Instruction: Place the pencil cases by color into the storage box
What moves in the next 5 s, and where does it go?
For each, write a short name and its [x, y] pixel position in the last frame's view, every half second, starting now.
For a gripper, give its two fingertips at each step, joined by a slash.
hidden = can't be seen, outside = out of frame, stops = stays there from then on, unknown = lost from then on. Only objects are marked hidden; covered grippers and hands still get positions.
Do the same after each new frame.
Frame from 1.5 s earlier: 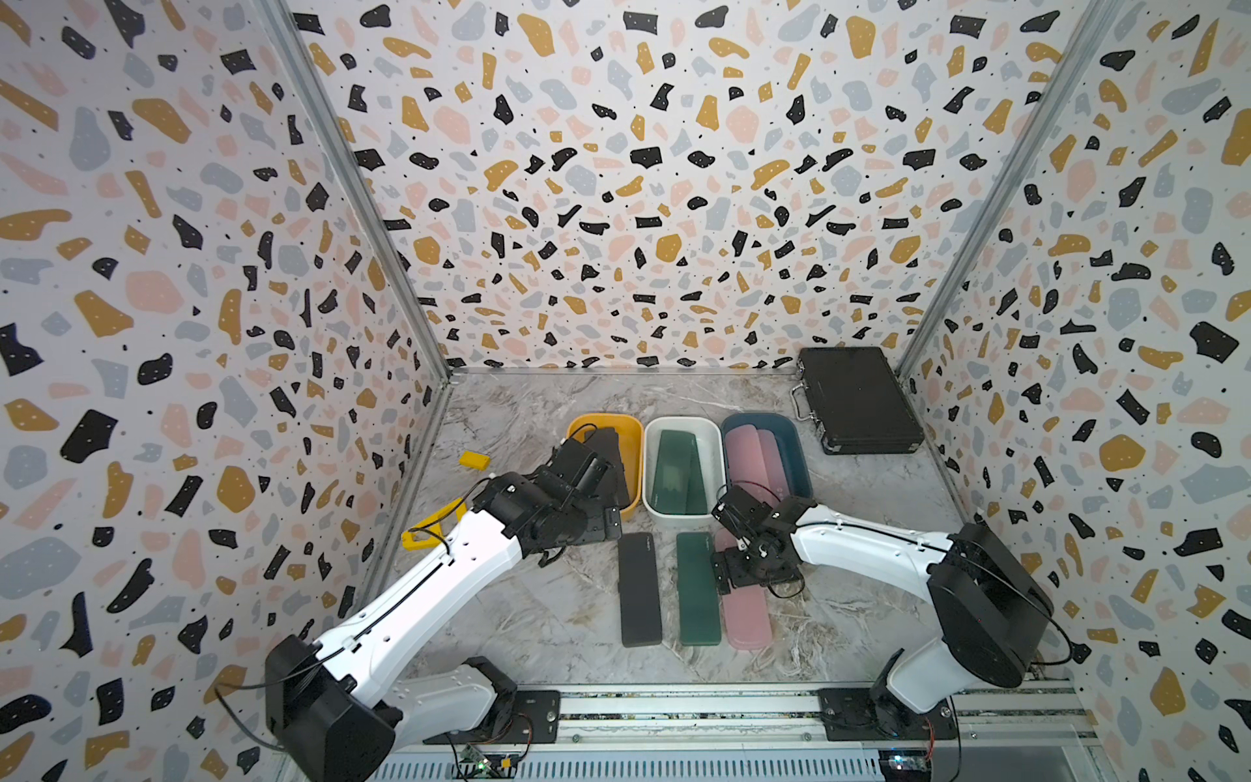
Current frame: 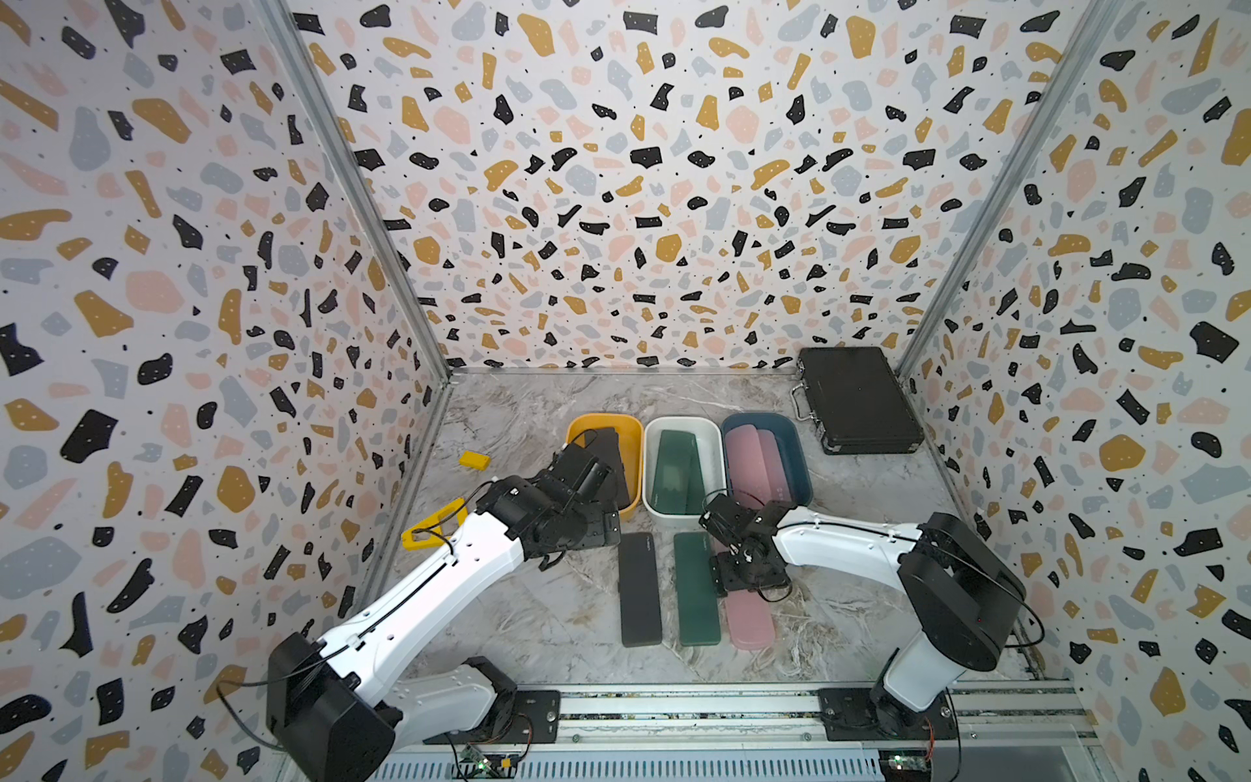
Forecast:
pink pencil case: [743, 588] [751, 569] [759, 549] [759, 494] [768, 461] stops
right gripper: [719, 588]/[772, 583] [728, 571]/[780, 562] [737, 553]/[788, 542] [740, 496]/[788, 486] [749, 458]/[794, 450] [754, 448]/[799, 442] stops

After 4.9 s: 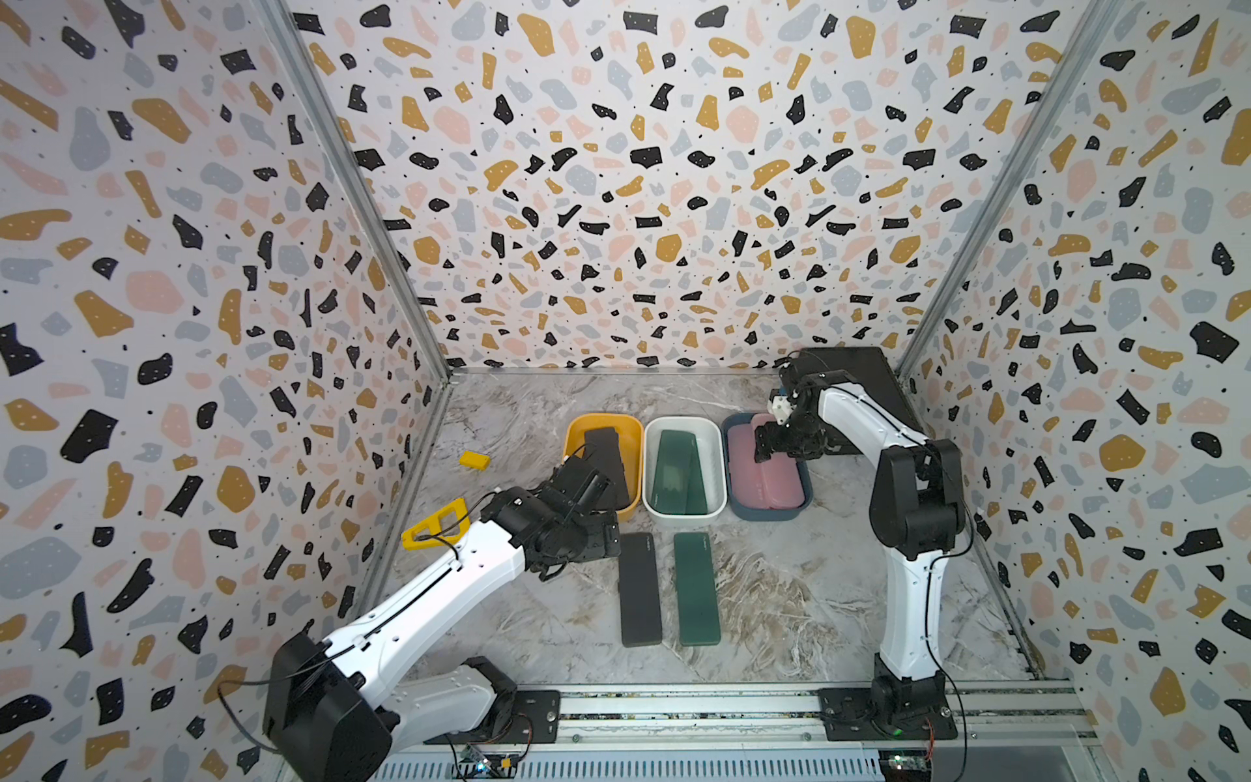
left gripper: [614, 555]/[602, 522] [613, 557]/[600, 525] [612, 559]/[598, 529] [613, 564]/[591, 539] [629, 574]/[574, 566] [651, 575]/[578, 578] [661, 575]/[591, 581] [664, 577]/[598, 583] [666, 578]/[605, 584] [665, 580]/[608, 586] [654, 588]/[595, 593]
right gripper: [758, 454]/[803, 448] [760, 450]/[805, 445] [761, 447]/[808, 442] [765, 444]/[813, 441] [780, 459]/[830, 459] [790, 490]/[838, 491] [792, 503]/[841, 505] stops

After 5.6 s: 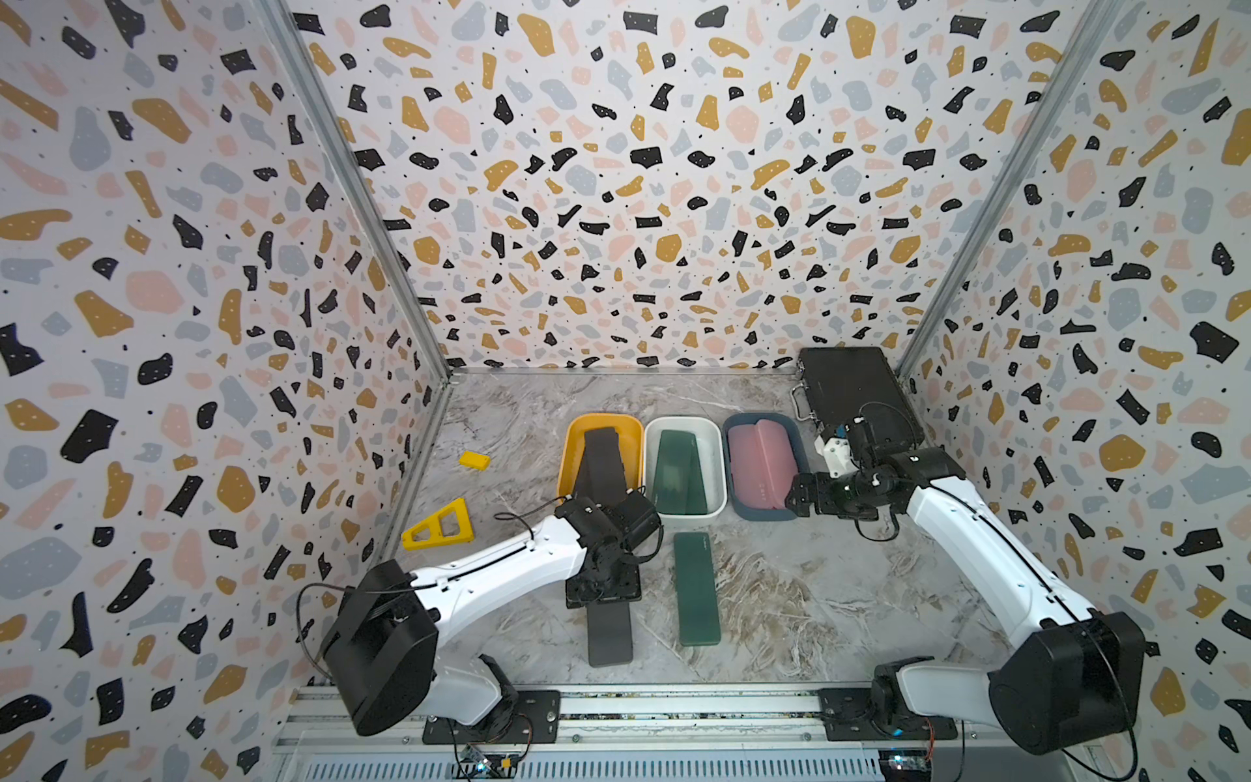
dark grey pencil case: [608, 606] [613, 557] [609, 506] [596, 468] [590, 457] stops
left gripper: [635, 598]/[575, 602] [641, 549]/[580, 552] [638, 499]/[577, 501] [623, 461]/[564, 465] [616, 448]/[558, 454] [614, 447]/[557, 453] [614, 451]/[559, 457] stops
right gripper: [794, 508]/[844, 510] [788, 529]/[838, 531] [781, 544]/[832, 545] [775, 548]/[826, 548] stops

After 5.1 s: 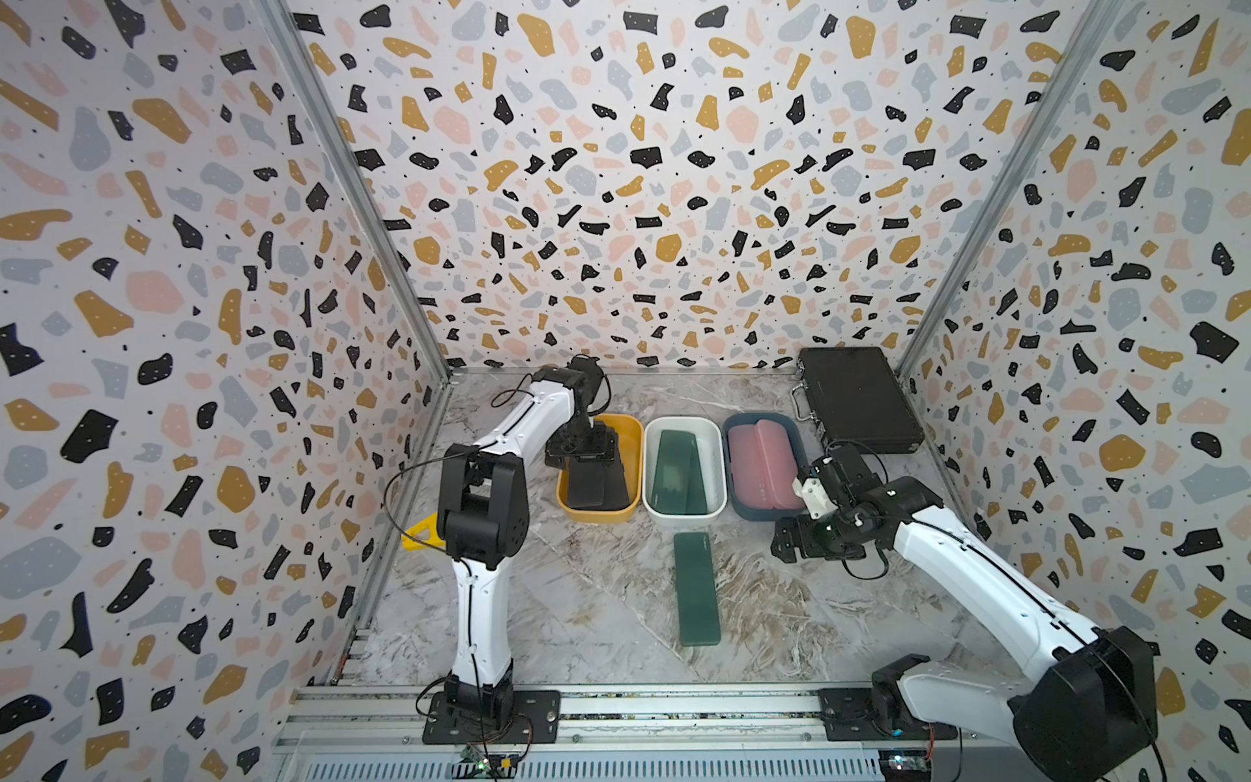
left gripper: [618, 456]/[551, 463] [613, 454]/[550, 462] [608, 455]/[552, 463] [609, 453]/[547, 461] [599, 446]/[545, 454] [585, 475]/[573, 441] [562, 497]/[554, 464] [571, 509]/[561, 474] [571, 514]/[561, 479] stops
right gripper: [778, 555]/[829, 553] [781, 557]/[832, 555] [783, 560]/[834, 558] [777, 572]/[827, 568] [759, 594]/[807, 586] [730, 619]/[777, 604] [689, 612]/[740, 602] [668, 612]/[729, 600] stops

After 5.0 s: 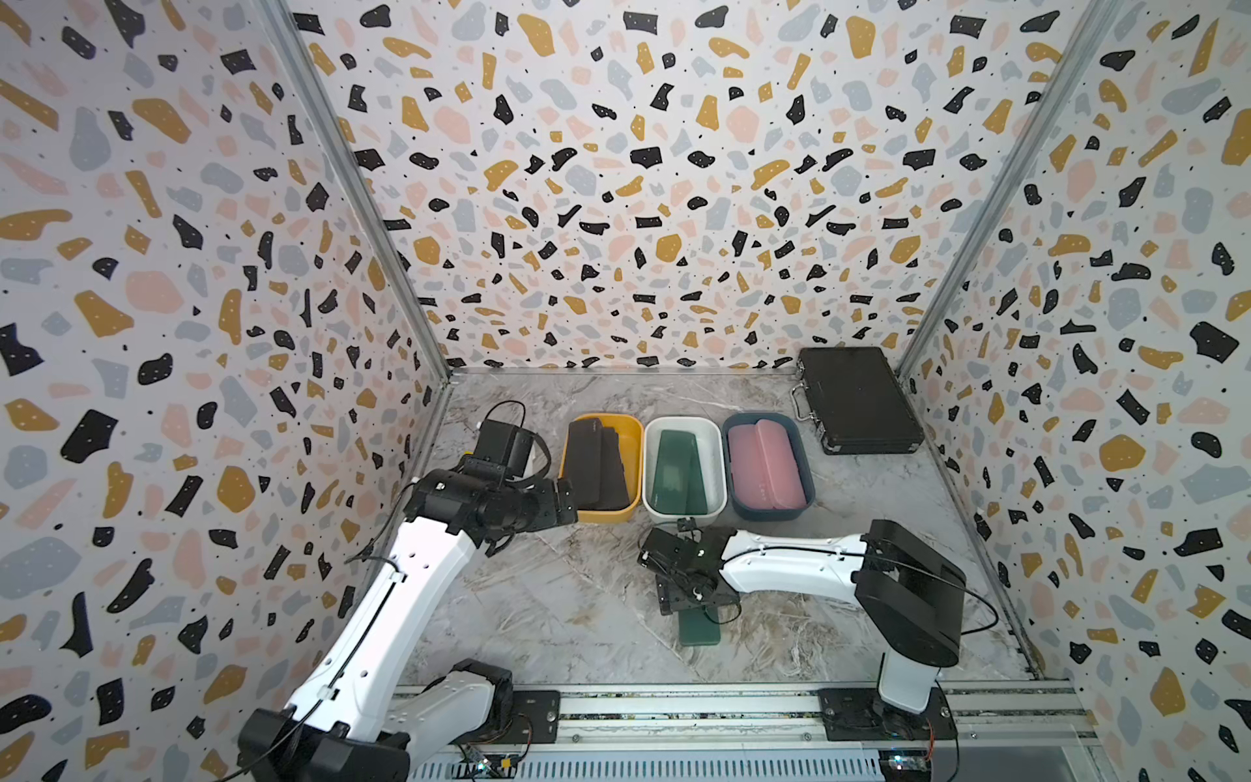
green pencil case: [696, 586] [696, 586] [698, 606] [686, 601] [674, 564] [686, 490] [688, 461] stops
right gripper: [665, 610]/[727, 602] [672, 612]/[723, 604] [678, 626]/[729, 610] [670, 619]/[720, 601] [660, 581]/[709, 562] [669, 501]/[717, 490] [673, 467]/[718, 461] stops

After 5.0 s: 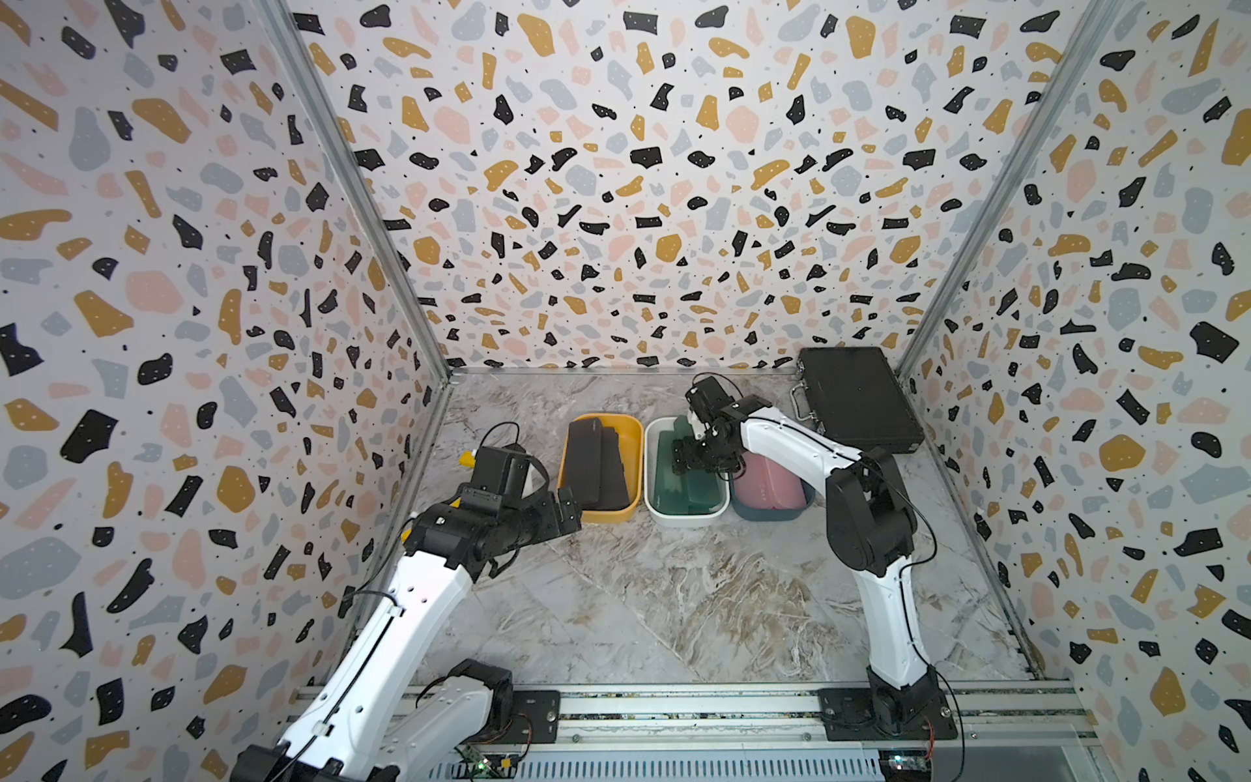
left gripper: [577, 528]/[567, 493] [577, 527]/[568, 492] [579, 524]/[570, 489] [579, 513]/[570, 478] [575, 490]/[567, 456] [558, 481]/[533, 458] [528, 492]/[452, 500] [539, 510]/[470, 517] [545, 500]/[475, 506] stops
right gripper: [676, 467]/[725, 463] [678, 466]/[728, 462] [684, 461]/[735, 457] [697, 463]/[747, 458] [713, 475]/[764, 470] [779, 509]/[827, 501] [850, 521]/[903, 509] [839, 525]/[902, 521] [831, 499]/[899, 495] stops

